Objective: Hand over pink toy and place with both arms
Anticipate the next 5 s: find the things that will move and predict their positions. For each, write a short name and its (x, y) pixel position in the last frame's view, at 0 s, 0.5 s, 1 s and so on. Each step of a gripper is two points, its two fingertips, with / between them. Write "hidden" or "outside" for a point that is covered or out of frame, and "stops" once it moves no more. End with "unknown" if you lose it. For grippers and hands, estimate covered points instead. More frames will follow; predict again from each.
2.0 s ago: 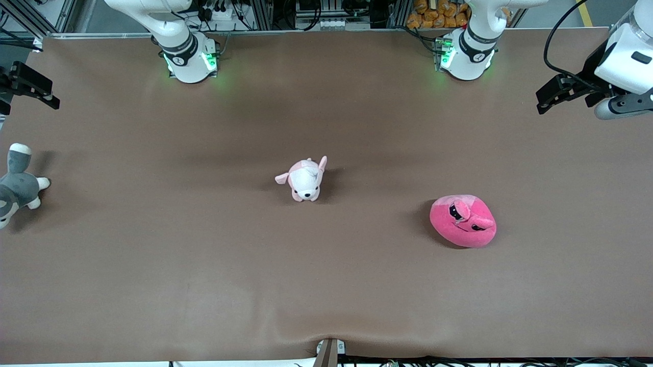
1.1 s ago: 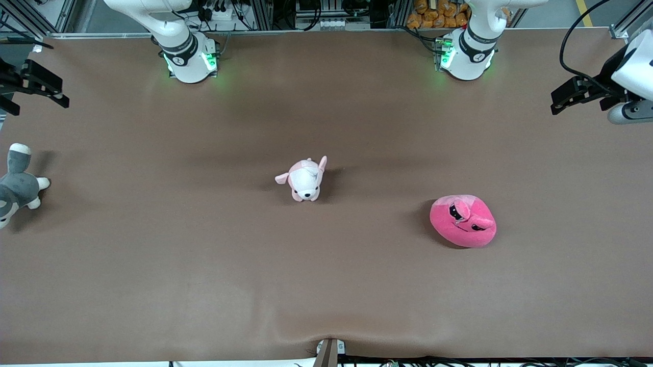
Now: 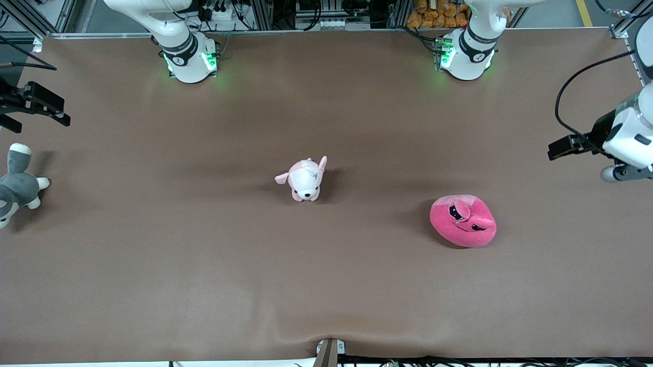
bright pink round plush toy: (463, 221) (463, 221) (463, 221) (463, 221) (463, 221) (463, 221) (463, 221) (463, 221) (463, 220) (462, 219) (447, 216)
robot's left gripper: (553, 158)/(593, 152) (555, 165)/(593, 157) (552, 177)/(588, 168) (542, 192)/(573, 175) (527, 206)/(548, 181) (517, 218)/(530, 190) (504, 225)/(511, 196) (488, 227)/(493, 202) (480, 225)/(485, 204) (479, 217)/(480, 212) (457, 214)/(458, 211)
robot's right gripper: (23, 129)/(68, 122) (25, 129)/(69, 123) (33, 131)/(76, 126) (66, 130)/(105, 129) (94, 121)/(126, 119) (122, 114)/(149, 107) (164, 139)/(184, 132) (201, 163)/(220, 150) (243, 180)/(261, 166) (241, 174)/(259, 161) (241, 164)/(260, 158)

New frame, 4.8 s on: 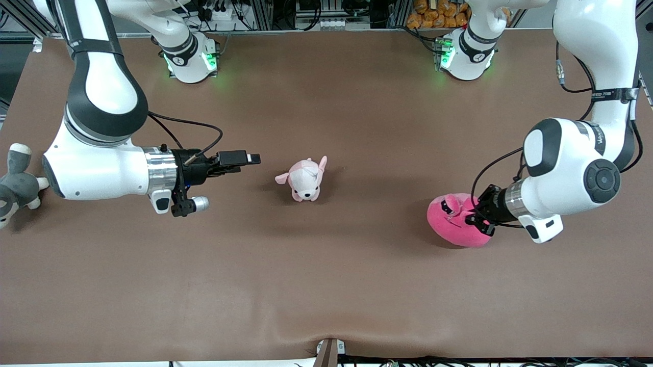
bright pink round plush toy: (460, 220) (431, 212) (397, 203) (364, 188) (332, 172) (316, 166) (313, 166) (310, 167) (274, 168) (229, 169) (196, 178)
robot's left gripper: (470, 216)/(471, 213) (441, 206)/(441, 203) (407, 188)/(407, 184) (359, 164)/(359, 161) (322, 143)/(322, 140) (316, 143)/(315, 139) (311, 143)/(310, 139) (311, 144)/(310, 140) (326, 164)/(320, 138) (418, 195)/(417, 156) (480, 195)/(493, 162)
robot's right gripper: (241, 167)/(260, 159) (241, 161)/(261, 158) (242, 159)/(262, 159) (256, 150)/(279, 152) (273, 149)/(296, 153) (274, 146)/(297, 152) (281, 139)/(303, 144) (293, 139)/(300, 141) (282, 141)/(285, 142) (216, 140)/(218, 140) (174, 159)/(175, 159)

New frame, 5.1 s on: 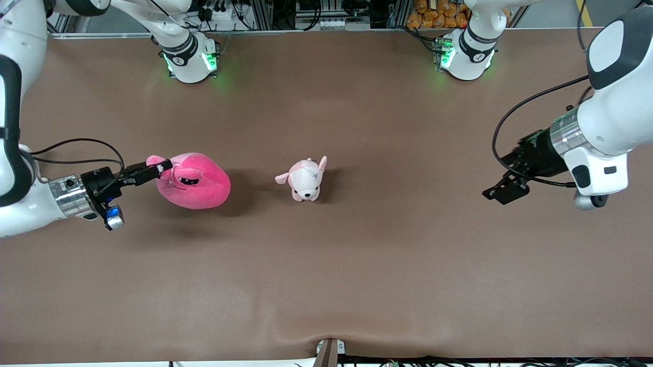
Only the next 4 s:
bright pink round plush toy: (193, 180) (173, 180) (169, 178) (170, 178) (169, 183) stops
robot's left gripper: (488, 195)/(503, 163) (519, 188)/(548, 167) (542, 147)/(581, 133) (552, 117)/(593, 105) (553, 115)/(597, 109) (550, 115)/(594, 109) (552, 116)/(596, 110) (556, 114)/(600, 107) (556, 110)/(601, 104)
robot's right gripper: (172, 161)/(172, 162) (153, 163)/(154, 163) (147, 160)/(148, 160) (144, 162)/(148, 160) (119, 177)/(127, 172) (109, 195)/(123, 185) (64, 200)/(97, 183) (27, 169)/(68, 156) (37, 138)/(77, 133)

